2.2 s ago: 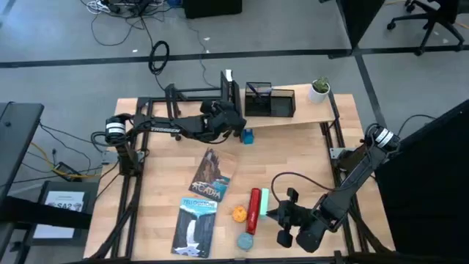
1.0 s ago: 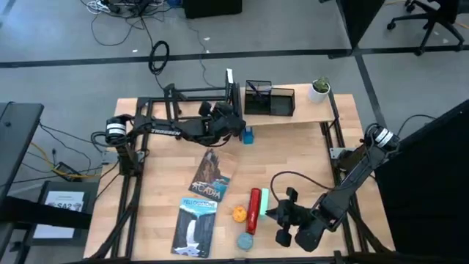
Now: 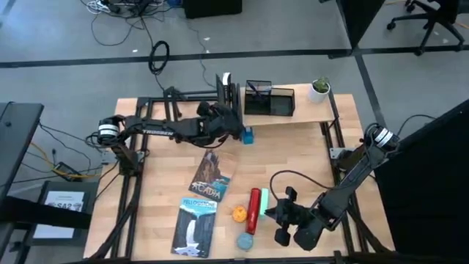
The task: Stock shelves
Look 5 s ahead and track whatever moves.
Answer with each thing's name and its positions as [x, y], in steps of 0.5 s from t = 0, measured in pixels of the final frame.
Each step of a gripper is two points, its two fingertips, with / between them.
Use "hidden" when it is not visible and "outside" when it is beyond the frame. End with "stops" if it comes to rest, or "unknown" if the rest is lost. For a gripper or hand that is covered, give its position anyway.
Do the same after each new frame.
Yellowstone book: [195, 227] [195, 227] [195, 227] [195, 227] [196, 227] [202, 228] [201, 217] [205, 155] [207, 106] [211, 100] [215, 100]
Acadia book: [213, 175] [213, 175] [213, 175] [213, 175] [213, 175] [213, 174] [215, 169] [217, 166] stops
left gripper: [217, 110]/[229, 111] [217, 122]/[227, 129] [199, 197]/[201, 210] [182, 218]/[182, 229] [186, 226]/[185, 235] [199, 219]/[198, 224] [197, 211]/[197, 215] [202, 167]/[204, 170] [206, 124]/[210, 126] [210, 114]/[215, 115] [214, 113]/[218, 114]
right gripper: [265, 213]/[265, 210] [264, 213]/[264, 210] [262, 210]/[262, 208] [230, 215]/[230, 211] [219, 208]/[219, 204] [221, 208]/[221, 204] [235, 201]/[235, 197] [259, 195]/[260, 191] [276, 196]/[277, 193] [279, 199]/[281, 197] [279, 200]/[281, 197]

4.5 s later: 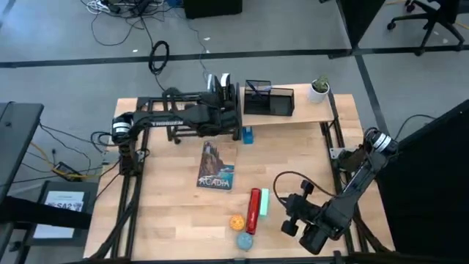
Yellowstone book: [211, 100] [215, 100] [218, 100] stops
left gripper: [210, 114]/[215, 115] [214, 113]/[218, 114] [217, 112]/[221, 112] [216, 110]/[221, 111] [218, 112]/[224, 114] [218, 113]/[228, 116] [219, 111]/[231, 114] [219, 127]/[230, 133] [212, 174]/[220, 181] [207, 177]/[216, 181] [213, 180]/[223, 184]
right gripper: [279, 199]/[281, 197] [279, 200]/[281, 197] [279, 200]/[281, 197] [279, 201]/[281, 198] [278, 203]/[279, 200] [278, 204]/[279, 201] [278, 204]/[279, 201] [271, 198]/[273, 196] [261, 198]/[262, 195] [255, 206]/[256, 203] [249, 196]/[250, 193]

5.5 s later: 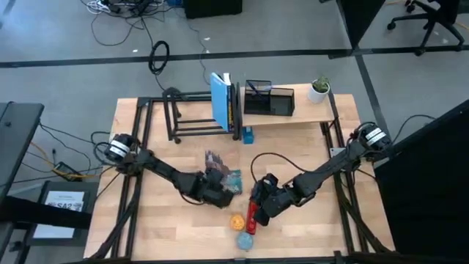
Acadia book: [223, 172] [226, 180] [230, 183] [235, 184] [228, 191] [206, 207] [203, 208] [214, 198] [226, 188] [231, 190] [237, 192]
mint green eraser: hidden [264, 202] [269, 204] [276, 208] stops
left gripper: [217, 176]/[224, 180] [216, 186]/[221, 191] [219, 191]/[222, 197] [224, 193]/[226, 199] [221, 194]/[224, 200] [207, 198]/[211, 203] [205, 197]/[209, 203] [209, 194]/[213, 199] [214, 190]/[218, 196] [220, 190]/[223, 196] [226, 189]/[227, 195]
right gripper: [250, 199]/[251, 197] [248, 191]/[249, 187] [247, 188]/[247, 184] [247, 189]/[247, 185] [247, 189]/[247, 186] [247, 190]/[247, 186] [247, 190]/[247, 187] [246, 191]/[246, 188] [245, 192]/[245, 188] [248, 193]/[248, 189] [250, 194]/[250, 190]

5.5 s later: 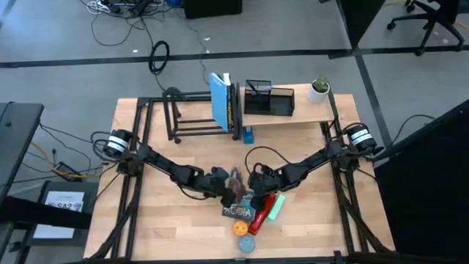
Acadia book: [243, 194] [242, 191] [242, 188] [241, 187] [243, 185] [237, 148] [218, 115] [205, 92] [218, 95] stops
left gripper: [232, 189]/[232, 195] [231, 187]/[230, 192] [230, 185]/[227, 189] [232, 185]/[228, 189] [232, 183]/[230, 186] [224, 154]/[222, 157] [211, 128]/[213, 129] [204, 108]/[209, 109] [218, 107]/[222, 108] stops
right gripper: [253, 195]/[253, 191] [255, 194]/[255, 190] [256, 193]/[256, 190] [258, 191]/[258, 188] [265, 189]/[265, 185] [278, 176]/[280, 172] stops

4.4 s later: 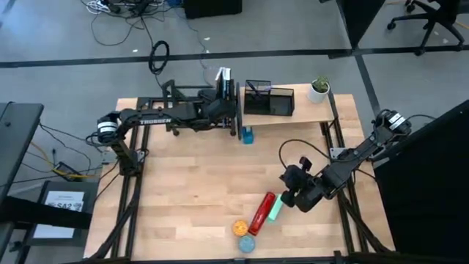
mint green eraser: [276, 208] [276, 208] [276, 208] [276, 208] [276, 208] [276, 208] [276, 208] [277, 208] [290, 196] [293, 192] [293, 191]
left gripper: [218, 107]/[223, 108] [220, 107]/[225, 107] [221, 106]/[227, 107] [219, 107]/[230, 109] [220, 105]/[233, 108] [233, 141]/[243, 148] [249, 185]/[254, 198] [257, 202]/[260, 216] stops
right gripper: [279, 178]/[281, 175] [279, 179]/[281, 176] [279, 179]/[281, 176] [279, 179]/[281, 176] [279, 179]/[281, 176] [276, 189]/[282, 188] [271, 201]/[283, 204] [271, 205]/[282, 208] [285, 197]/[293, 199] [286, 199]/[297, 200] [287, 197]/[300, 198]

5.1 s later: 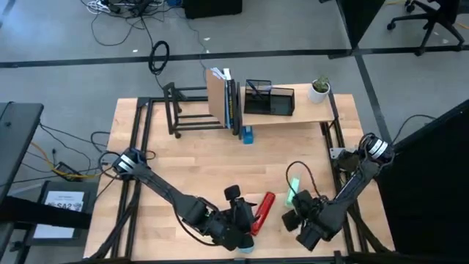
mint green eraser: [293, 191] [292, 190] hidden hidden hidden [317, 142] [318, 142] hidden hidden hidden hidden
right gripper: [287, 196]/[300, 197] [287, 188]/[296, 190] [292, 165]/[301, 166] [297, 142]/[306, 143] [306, 142]/[315, 142] [313, 142]/[322, 142] [314, 141]/[322, 141] [312, 139]/[321, 139] [306, 134]/[314, 133] [304, 129]/[313, 128] [304, 131]/[315, 128]

